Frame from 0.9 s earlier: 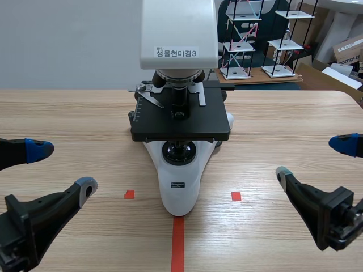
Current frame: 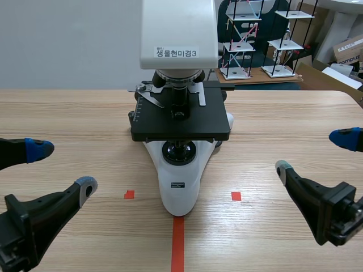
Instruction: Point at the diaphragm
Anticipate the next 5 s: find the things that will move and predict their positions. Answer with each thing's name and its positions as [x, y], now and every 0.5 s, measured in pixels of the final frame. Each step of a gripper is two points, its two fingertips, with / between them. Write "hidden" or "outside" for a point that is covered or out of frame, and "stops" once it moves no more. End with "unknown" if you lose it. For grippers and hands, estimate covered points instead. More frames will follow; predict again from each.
robot's left gripper: [51, 151]/[86, 177] [52, 152]/[84, 175] [58, 190]/[58, 190] [84, 213]/[84, 213] [97, 204]/[97, 204] [133, 175]/[133, 175] [132, 168]/[132, 168] stops

